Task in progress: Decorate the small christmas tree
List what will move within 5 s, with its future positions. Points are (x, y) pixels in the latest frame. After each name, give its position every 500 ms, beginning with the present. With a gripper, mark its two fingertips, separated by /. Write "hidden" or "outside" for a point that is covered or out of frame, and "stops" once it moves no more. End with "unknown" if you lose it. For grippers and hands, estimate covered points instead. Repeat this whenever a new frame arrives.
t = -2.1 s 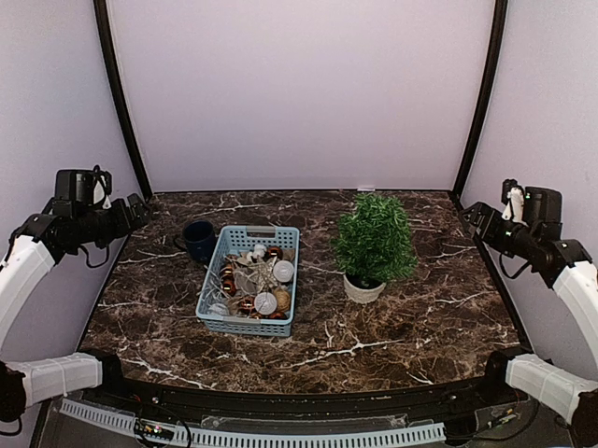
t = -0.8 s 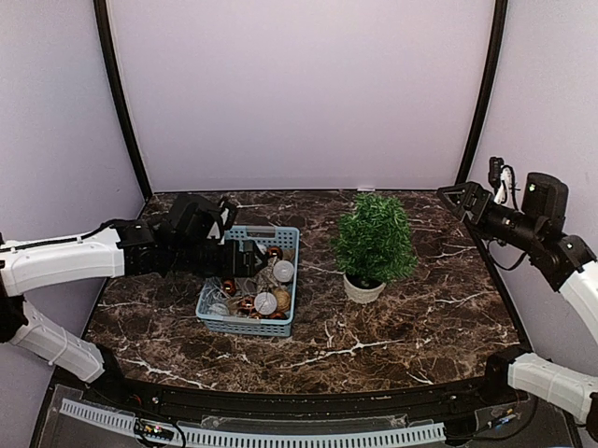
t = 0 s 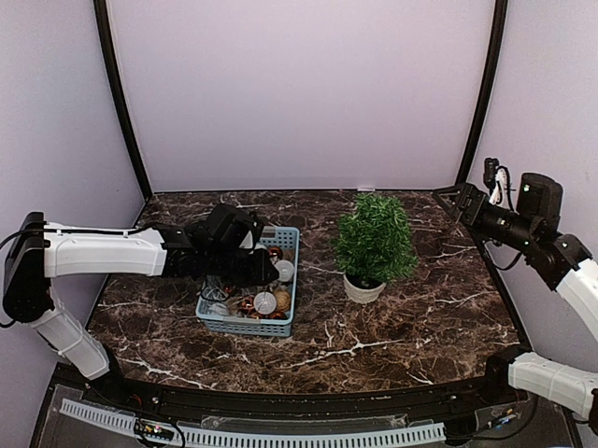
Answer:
white ball string lights: (254, 289) (254, 286) (259, 270) (265, 254) (266, 246) (266, 241) (263, 231) (260, 224) (259, 221) (264, 220) (296, 213)
robot's left gripper: (272, 276)/(278, 275) (269, 262)/(270, 262) (273, 222)/(274, 222) (280, 194)/(280, 194) (283, 181)/(283, 181) (288, 163)/(288, 164) (292, 142)/(292, 142) (286, 133)/(287, 133) (274, 123)/(274, 123) (274, 138)/(274, 138) (236, 183)/(250, 192)
robot's right gripper: (434, 194)/(453, 210) (434, 191)/(453, 207) (418, 173)/(432, 181) (352, 178)/(369, 174) (274, 226)/(295, 206) (262, 237)/(287, 218) (255, 229)/(284, 216) (244, 234)/(272, 225) (228, 230)/(253, 222) (234, 211)/(234, 210) (286, 127)/(287, 127)

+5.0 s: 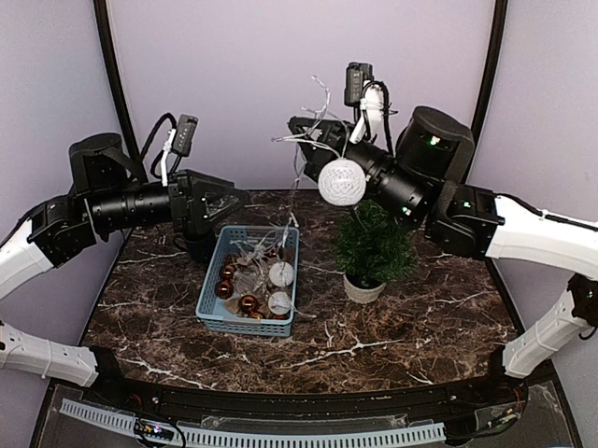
white ball string lights: (299, 213) (320, 197) (336, 191) (345, 192) (350, 193) (355, 196) (364, 203) (369, 249) (363, 306) (348, 325) (348, 325)
robot's left gripper: (234, 187)/(249, 197) (218, 247)/(245, 255) (219, 264)/(242, 273) (228, 265)/(241, 274) (237, 265)/(240, 267) (225, 242)/(226, 242) (209, 214)/(209, 215) (244, 234)/(245, 235) (285, 264)/(286, 265) (287, 278)/(288, 279) (283, 273)/(284, 273)
robot's right gripper: (290, 123)/(290, 123) (324, 99)/(324, 99) (353, 85)/(354, 85) (370, 81)/(371, 81) (376, 82)/(377, 82) (405, 87)/(405, 87) (429, 80)/(429, 80) (459, 115)/(459, 115) (427, 242)/(428, 242) (417, 309)/(426, 313) (405, 313)/(438, 325)

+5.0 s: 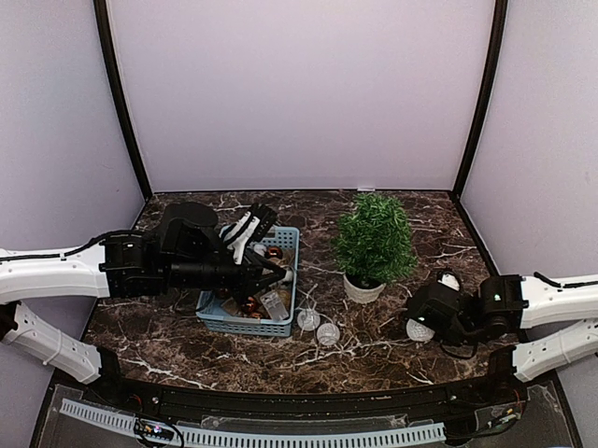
white ball string lights: (348, 325) (335, 322) (325, 327) (320, 336) stops
robot's left gripper: (283, 273)/(284, 273) (283, 268)/(283, 269) (280, 268)/(281, 268) (279, 267)/(280, 268) (281, 270)/(281, 271) (280, 266)/(281, 267) (280, 266)/(281, 267) (279, 265)/(280, 265) (275, 254)/(276, 254) (288, 253)/(289, 253) (290, 251)/(291, 252)
robot's right gripper: (401, 314)/(437, 325) (382, 320)/(424, 316) (364, 323)/(404, 312) (358, 335)/(395, 321) (327, 310)/(349, 305) (304, 289)/(317, 287) (297, 286)/(306, 285) (299, 286)/(300, 286) (302, 281)/(303, 280) (292, 297)/(293, 297) (270, 300)/(271, 299)

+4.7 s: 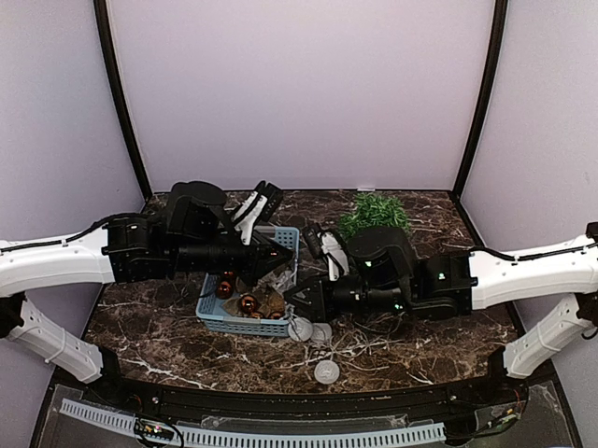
white ball string lights: (319, 333) (313, 336) (310, 334) (314, 323) (323, 314) (336, 312) (341, 316) (345, 319) (349, 322) (354, 327) (357, 329)
robot's left gripper: (290, 254)/(291, 255) (288, 248)/(288, 248) (277, 234)/(278, 234) (252, 228)/(252, 229) (250, 227)/(251, 228) (257, 233)/(257, 233) (272, 250)/(273, 250) (290, 265)/(290, 265) (300, 255)/(300, 255) (327, 277)/(327, 277) (342, 278)/(343, 278)
robot's right gripper: (286, 297)/(287, 297) (263, 302)/(264, 301) (261, 324)/(262, 323) (320, 311)/(321, 311) (405, 291)/(407, 291) (441, 283)/(444, 284) (421, 282)/(442, 293) (382, 300)/(390, 301) (346, 290)/(361, 289) (321, 306)/(336, 298) (323, 305)/(331, 300)

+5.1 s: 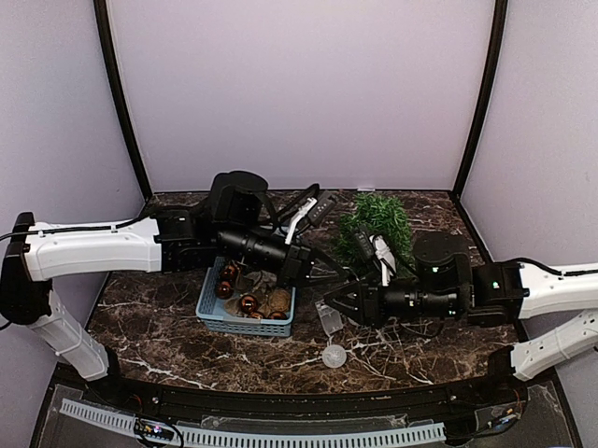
white ball string lights: (358, 329) (359, 329) (367, 319) (388, 313) (387, 315) (381, 317) (378, 318) (376, 320) stops
robot's left gripper: (345, 277)/(346, 277) (348, 274)/(348, 275) (320, 244)/(339, 255) (307, 244)/(332, 252) (320, 264)/(343, 268) (326, 270)/(345, 272) (336, 269)/(349, 271) (341, 270)/(344, 271) stops
robot's right gripper: (325, 299)/(332, 295) (333, 290)/(333, 290) (365, 268)/(365, 268) (457, 227)/(458, 227) (455, 231)/(456, 232) (431, 230)/(431, 231) (419, 238)/(419, 238) (411, 241)/(411, 241) (402, 247)/(402, 247) (398, 251)/(398, 251) (404, 246)/(404, 247)

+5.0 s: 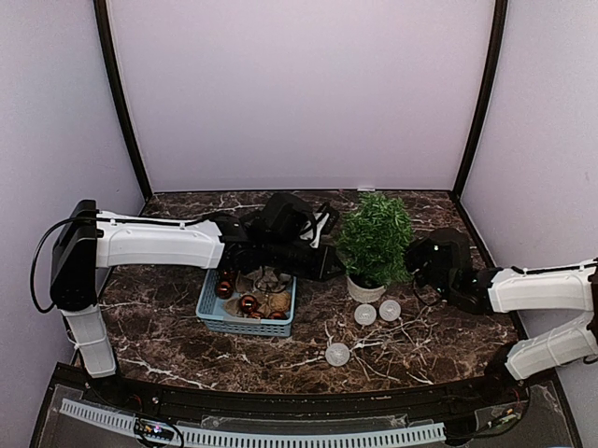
small potted green tree: (374, 246) (369, 244) (366, 242) (364, 241) (364, 240) (363, 239) (362, 239) (359, 237) (352, 235) stops
robot's right gripper: (403, 246)/(403, 247) (396, 255)/(396, 255) (395, 255)/(395, 255) (393, 256)/(393, 257) (395, 255)/(396, 255) (399, 247)/(399, 248) (399, 241)/(399, 241) (392, 241)/(392, 241) (383, 246)/(383, 246) (372, 247)/(372, 247) (363, 254)/(363, 254)

